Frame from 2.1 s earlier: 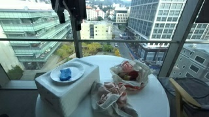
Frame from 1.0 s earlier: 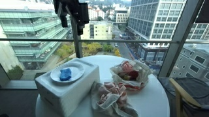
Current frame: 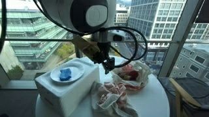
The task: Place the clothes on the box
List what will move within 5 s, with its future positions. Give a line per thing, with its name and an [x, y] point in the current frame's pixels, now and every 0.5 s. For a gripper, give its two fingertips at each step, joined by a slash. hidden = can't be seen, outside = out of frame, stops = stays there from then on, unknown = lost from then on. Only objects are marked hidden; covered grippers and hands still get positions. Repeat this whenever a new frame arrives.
pink garment: [113, 95] [113, 95] [113, 95] [113, 95] [113, 95] [113, 97] [116, 96] [119, 77] [104, 51] [77, 44] [72, 59]
gripper: [107, 73]/[96, 64] [108, 83]/[98, 74] [107, 90]/[98, 81] [116, 91]/[107, 84] [119, 96]/[111, 89] [116, 97]/[112, 94] [118, 92]/[117, 91] [121, 63]/[120, 62] [104, 34]/[102, 34] [71, 32]/[69, 32] [67, 48]/[65, 49]

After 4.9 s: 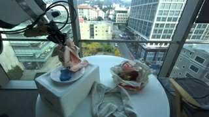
pink garment: [70, 57] [75, 65] [75, 66] [75, 66] [75, 66] hidden hidden [75, 66] stops
light grey cloth: [112, 102] [112, 102] [112, 102] [112, 102] [112, 102] [112, 102] [112, 102] [112, 102] [113, 103] [118, 104] [126, 104]
gripper: [66, 46]/[64, 46] [82, 46]/[75, 46] [104, 56]/[93, 55] [106, 83]/[96, 76] [107, 91]/[98, 82] [105, 107]/[95, 96] [98, 112]/[87, 104] [106, 112]/[94, 107] [106, 115]/[98, 110] [108, 115]/[106, 113] [126, 109]/[125, 108]

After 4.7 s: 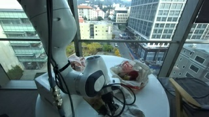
light grey cloth: [120, 105] [129, 103] [139, 102] [144, 101] [147, 100] [147, 97] [147, 98] [149, 98] stops
gripper: [112, 114]/[112, 113] [133, 104]/[132, 103] [146, 92]/[145, 91] [154, 89]/[153, 88] [159, 88]/[158, 87] [157, 85]/[156, 84] [159, 89]/[154, 86] [160, 82]/[149, 78] [141, 72]/[132, 67] [118, 62]/[108, 59] [83, 55]/[72, 54]

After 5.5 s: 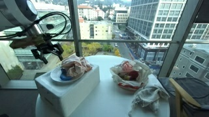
pink garment: [75, 66] [75, 66] [76, 66] [77, 66] [78, 65] [86, 73] [98, 87] [104, 101] [103, 108] [104, 108] [107, 105]
gripper: [61, 60]/[47, 63] [71, 62]/[59, 68] [73, 61]/[63, 68] [70, 65]/[67, 67] [69, 60]/[68, 61] [82, 54]/[81, 54] [99, 60]/[98, 61] [102, 86]/[101, 87] [98, 111]/[97, 111] [105, 98]/[104, 98] [111, 86]/[110, 86]

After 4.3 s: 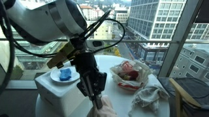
pink garment: [103, 109] [106, 106] [109, 104] [110, 103] [110, 103] [110, 103] [110, 103] hidden hidden hidden hidden
gripper: [101, 108]/[99, 108] [110, 91]/[109, 91] [111, 79]/[110, 79] [118, 85]/[109, 84] [115, 105]/[103, 99] [112, 113]/[100, 106] outside/[101, 113] outside outside outside outside

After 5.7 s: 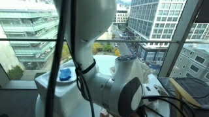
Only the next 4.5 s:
pink garment: [116, 105] [117, 104] [117, 103] [117, 103] [117, 103] [117, 103] [117, 103] [117, 103] [114, 103] [112, 103]
gripper: outside outside outside/[104, 111] [112, 109]/[98, 104] [106, 108]/[92, 105] [107, 112]/[94, 111] [108, 113]/[100, 111] [104, 111]/[103, 111] [99, 105]/[98, 105] [94, 92]/[94, 92]

